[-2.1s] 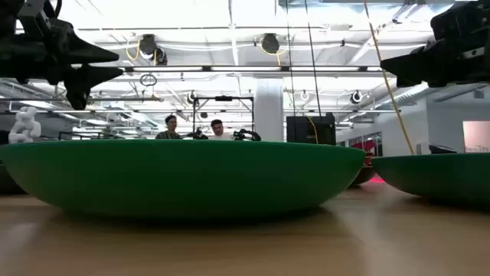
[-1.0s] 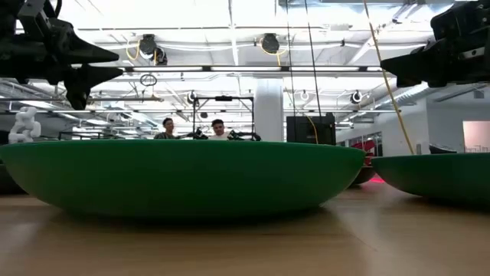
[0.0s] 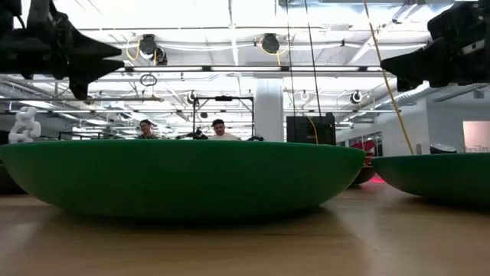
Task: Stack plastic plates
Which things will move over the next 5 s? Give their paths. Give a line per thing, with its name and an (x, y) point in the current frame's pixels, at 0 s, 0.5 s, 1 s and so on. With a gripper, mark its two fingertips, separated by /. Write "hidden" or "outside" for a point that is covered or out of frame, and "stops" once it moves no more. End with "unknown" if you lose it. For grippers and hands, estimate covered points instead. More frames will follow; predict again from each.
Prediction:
robot's left gripper: (124, 62)/(121, 51) (120, 37)/(118, 26) (117, 26)/(114, 15) (124, 74)/(123, 70) stops
robot's right gripper: (384, 74)/(383, 74) (371, 44)/(370, 45) (333, 48)/(332, 49) (282, 54)/(282, 55) (238, 52)/(238, 52) (230, 95)/(230, 95) (219, 107)/(219, 107) (190, 98)/(190, 99) (221, 130)/(221, 131) (219, 133)/(222, 135) (219, 144)/(224, 145)

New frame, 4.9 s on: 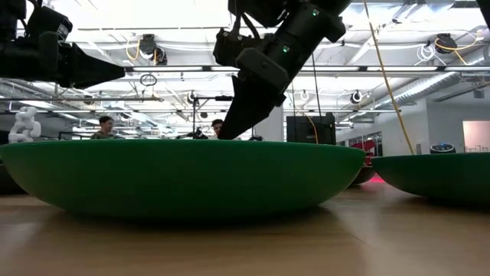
dark green plastic plate: (181, 179) (181, 179) (181, 179) (167, 179) (153, 179) (142, 179) (143, 178) (151, 173) (170, 144) (237, 49) (322, 6)
robot's right gripper: (220, 139)/(224, 140) (217, 177)/(222, 175) (216, 175)/(220, 174) (216, 173)/(217, 173) (217, 173)/(218, 174) (217, 172)/(218, 172) (219, 166)/(220, 166) (214, 128)/(214, 128) (214, 110)/(214, 110) (214, 76)/(214, 76) (279, 28)/(279, 28)

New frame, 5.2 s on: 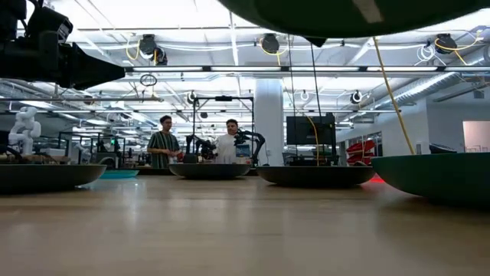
dark green plastic plate: (360, 3) (397, 60) (435, 117) (447, 136) (452, 153) stops
robot's left gripper: (125, 75)/(123, 72) (125, 75)/(123, 72) (125, 75)/(123, 72) (125, 75)/(123, 72) (125, 75)/(123, 72) (125, 75)/(123, 72) (125, 71)/(124, 67) (124, 58)/(123, 52) (122, 44)/(121, 37) (122, 47)/(122, 42) (123, 52)/(123, 48)
robot's right gripper: (298, 27)/(298, 27) (371, 85)/(371, 85) (421, 122)/(421, 122) (436, 132)/(434, 134) (443, 135)/(441, 138) (436, 125)/(432, 136) (372, 97)/(373, 107) (356, 115)/(360, 123) (337, 116)/(342, 121) (320, 111)/(327, 116) (354, 139)/(363, 140)

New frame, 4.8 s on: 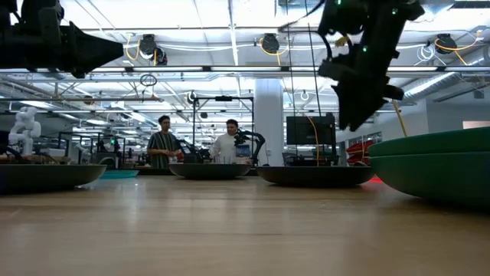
black plastic plate: (315, 176) (315, 176) (315, 176) (315, 176) (315, 176) (315, 174) (312, 169) (309, 164) (304, 164) (290, 169) (290, 161)
robot's left gripper: (123, 51)/(123, 47) (124, 57)/(123, 53) (124, 58)/(123, 54) (124, 58)/(123, 55) (124, 61)/(123, 57) stops
robot's right gripper: (343, 130)/(351, 131) (349, 138)/(359, 140) (327, 132)/(337, 135) (324, 130)/(337, 135) (339, 135)/(356, 139) (349, 157)/(367, 159) (349, 182)/(367, 182) (337, 183)/(352, 184) (337, 183)/(346, 183) (328, 180)/(331, 180) (314, 164)/(314, 164)

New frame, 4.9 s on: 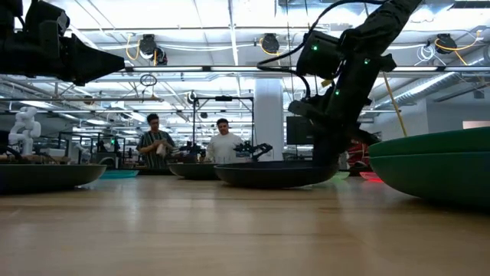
black plastic plate: (276, 174) (346, 111) (417, 48) (451, 87) (461, 120) (462, 137) hidden hidden hidden hidden hidden
robot's left gripper: (125, 65)/(124, 61) (125, 66)/(124, 62) (125, 66)/(124, 63) (125, 66)/(124, 63) (125, 67)/(124, 62) (125, 67)/(124, 62) (125, 67)/(124, 62) (125, 67)/(124, 61) (123, 51)/(120, 41) (124, 30)/(120, 19) (154, 12)/outside
robot's right gripper: (316, 170)/(316, 170) (306, 128)/(306, 129) (411, 97)/(411, 98) (462, 109)/(461, 109) (452, 108)/(451, 108) (473, 144)/(472, 145) (475, 145)/(473, 147) (471, 139)/(465, 148) (389, 100)/(385, 108) (348, 51)/(343, 59) (336, 41)/(332, 48)

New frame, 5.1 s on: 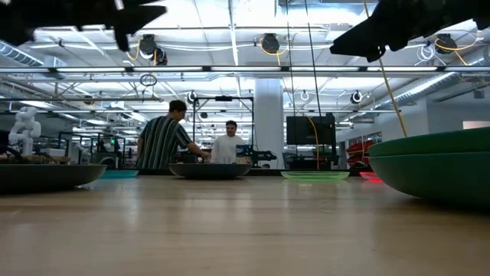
robot's left gripper: (168, 8)/outside (186, 93)/(193, 91) (168, 117)/(174, 117) (150, 130)/(155, 130) (163, 126)/(167, 124) (179, 140)/(182, 137) (180, 146)/(184, 144) (179, 149)/(184, 146) (176, 149)/(182, 148) (177, 168)/(185, 167) (182, 173)/(187, 173)
robot's right gripper: (335, 39)/(331, 46) (332, 32)/(328, 39) (347, 59)/(344, 68) (335, 53)/(336, 62) (329, 37)/(330, 46) (328, 46)/(332, 50) (319, 53)/(324, 57) (318, 53)/(323, 57) (314, 34)/(318, 36) (314, 37)/(318, 39) (314, 40)/(316, 44)

